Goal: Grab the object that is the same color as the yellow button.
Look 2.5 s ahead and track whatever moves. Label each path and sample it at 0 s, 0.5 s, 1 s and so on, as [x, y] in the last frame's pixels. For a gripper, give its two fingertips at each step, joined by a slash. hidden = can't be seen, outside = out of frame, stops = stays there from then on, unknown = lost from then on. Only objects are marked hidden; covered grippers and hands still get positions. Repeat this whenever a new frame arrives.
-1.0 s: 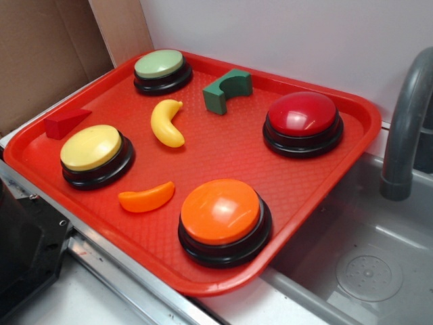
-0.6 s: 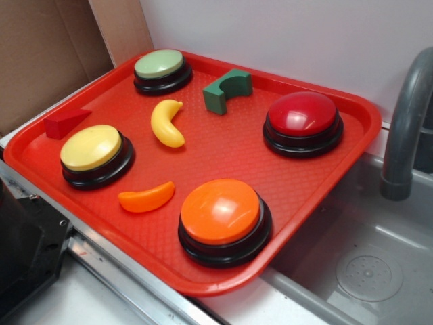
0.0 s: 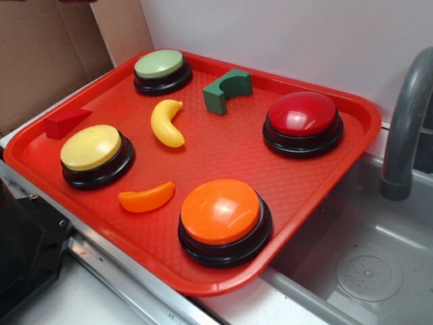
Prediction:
yellow toy banana: [164, 123] [164, 123] [164, 123] [164, 124] [164, 125] [145, 99]
robot's right gripper: [31, 4]/[85, 5] [78, 62]/[133, 58] [116, 96]/[165, 91] [142, 124]/[189, 120] [154, 139]/[187, 136] [139, 114]/[169, 116]

